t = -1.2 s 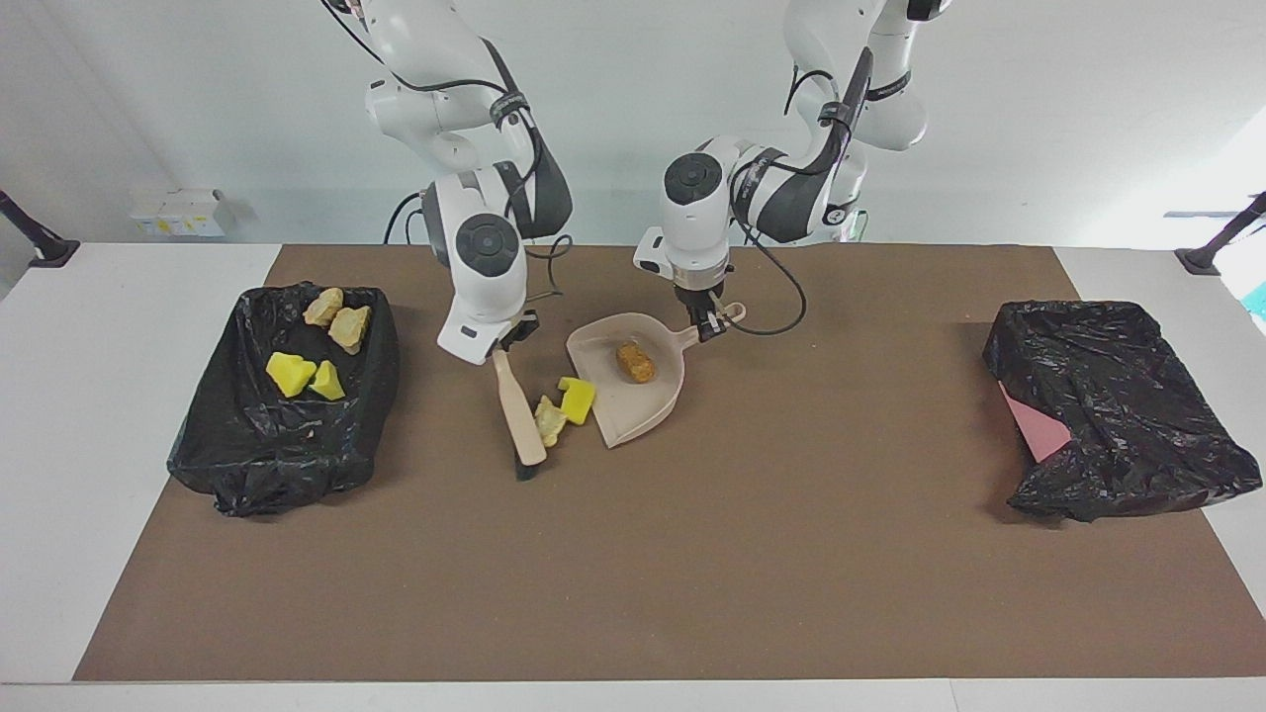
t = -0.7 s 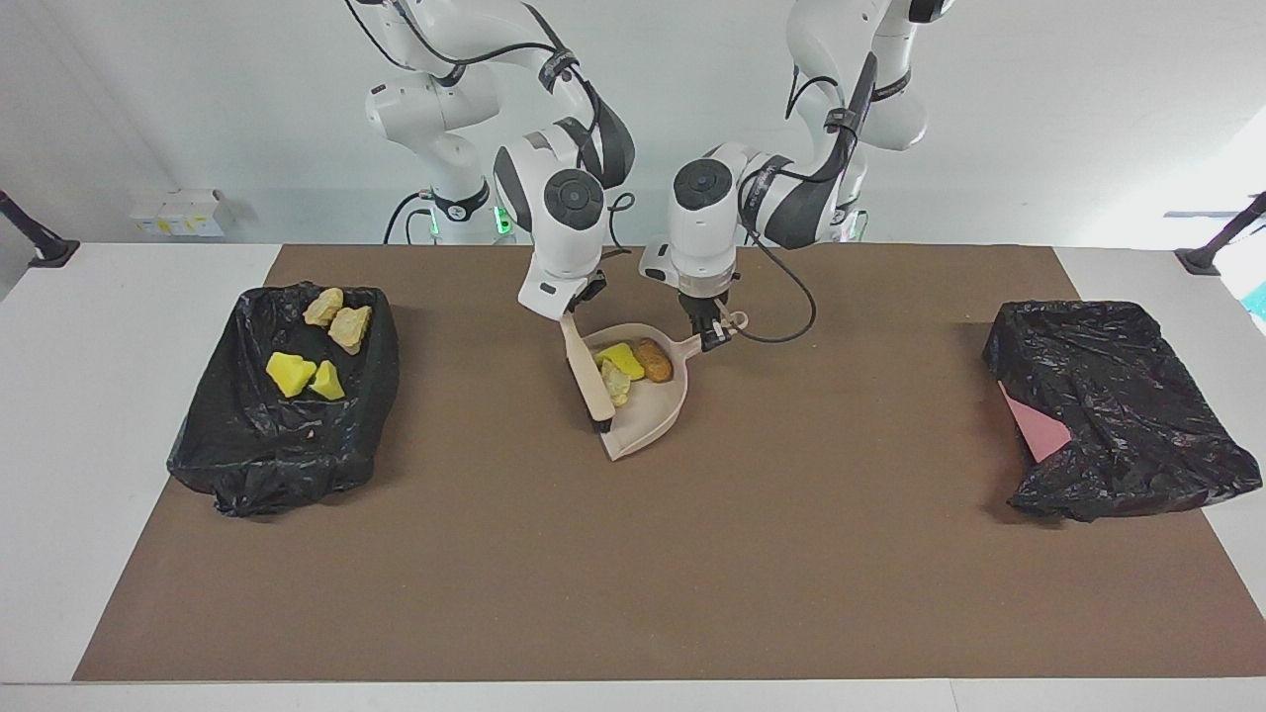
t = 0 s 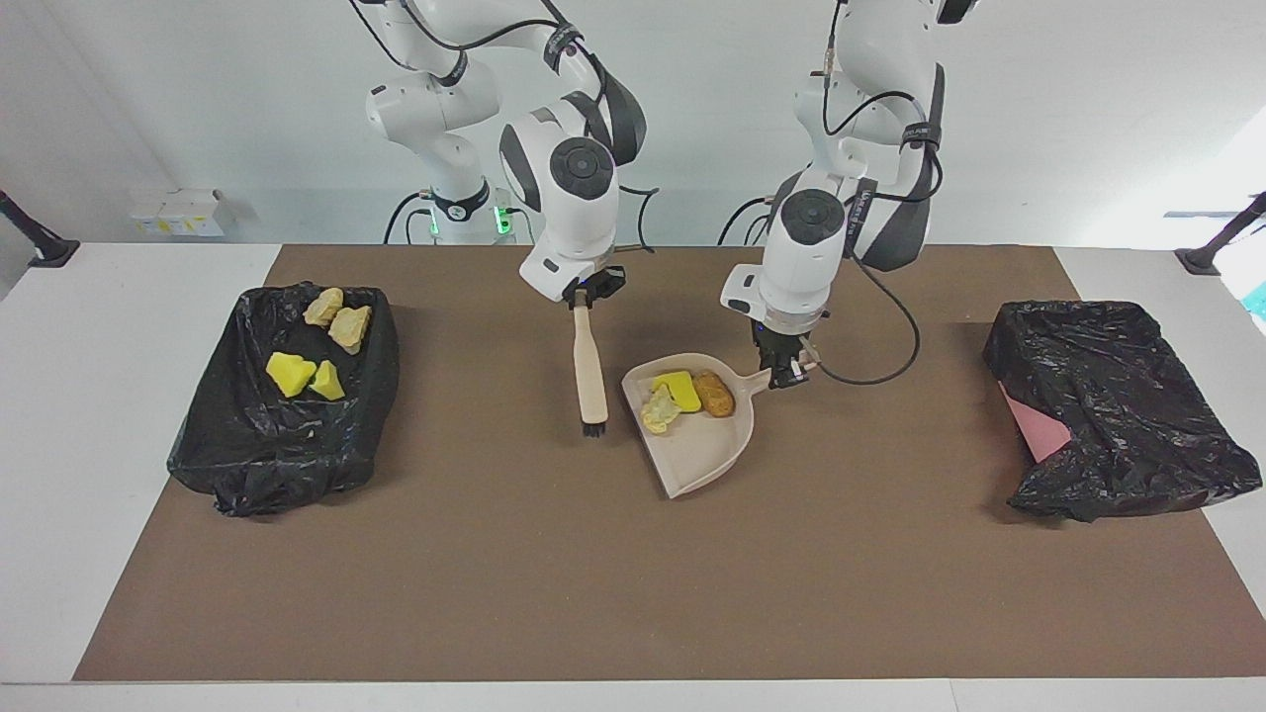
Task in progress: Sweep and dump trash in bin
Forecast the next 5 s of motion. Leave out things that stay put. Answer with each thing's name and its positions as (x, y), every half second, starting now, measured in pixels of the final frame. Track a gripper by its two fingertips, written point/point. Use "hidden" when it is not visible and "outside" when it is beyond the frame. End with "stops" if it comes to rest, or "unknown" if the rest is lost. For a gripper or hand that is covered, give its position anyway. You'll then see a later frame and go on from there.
beige hand brush: (588, 364) (605, 356) (663, 323) (671, 299) (667, 295) stops
beige dustpan: (694, 417) (741, 429) (817, 406) (964, 366) (1067, 341) (1161, 355) (1206, 360) (1216, 346) (1204, 335) (1150, 334) (1027, 344)
orange-brown nugget: (714, 394) (763, 407) (843, 386) (987, 349) (1089, 321) (1175, 329) (1136, 370) (1097, 436) stops
yellow sponge piece: (678, 390) (724, 399) (802, 374) (944, 336) (1042, 311) (1123, 323) (1109, 345) (1133, 368) (1139, 379) stops
pale yellow crumpled scrap: (659, 409) (704, 417) (778, 390) (922, 353) (1022, 329) (1093, 342) (1092, 371) stops
robot's left gripper: (762, 371)/(770, 385) (848, 389)/(856, 405) (954, 365)/(961, 383) (1069, 338)/(1077, 355) (1171, 300)/(1182, 316) outside outside outside outside (1199, 263)/(1215, 280) (1033, 280)/(1049, 295)
robot's right gripper: (572, 307)/(587, 306) (616, 293)/(630, 293) (666, 262)/(679, 263) (661, 246)/(673, 246) (659, 250)/(672, 250) (652, 254)/(677, 254) (632, 287)/(679, 288) (527, 351)/(583, 353) (447, 352)/(510, 357) (372, 307)/(439, 313) (354, 268)/(422, 277)

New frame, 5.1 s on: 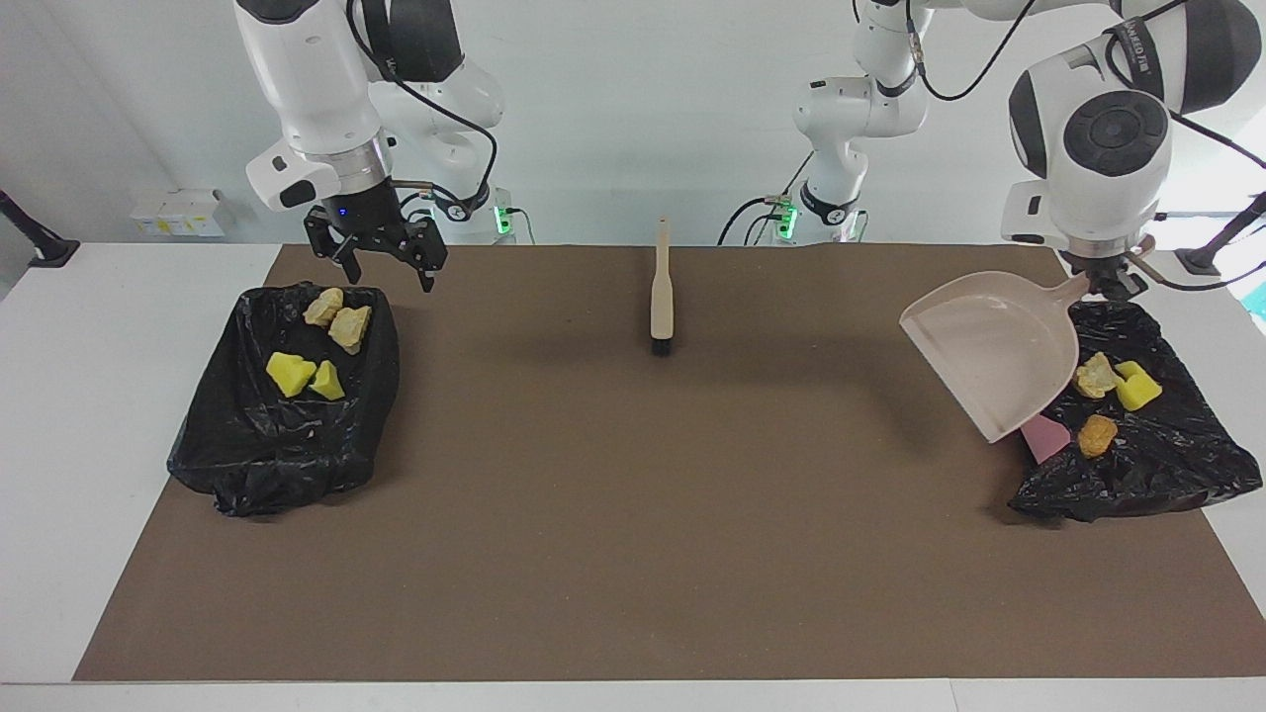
beige dustpan: (997, 346) (822, 372) (719, 394) (690, 405) (656, 424) (635, 435) stops
robot's left gripper: (992, 287)/(1007, 302) (844, 294)/(861, 305) (734, 311)/(752, 317) (664, 346)/(681, 350) (639, 361)/(664, 365) (686, 375)/(741, 378) (780, 406)/(839, 409) (892, 409)/(954, 415) (957, 383)/(1024, 385) (983, 324)/(1051, 325) (984, 287)/(1051, 287)

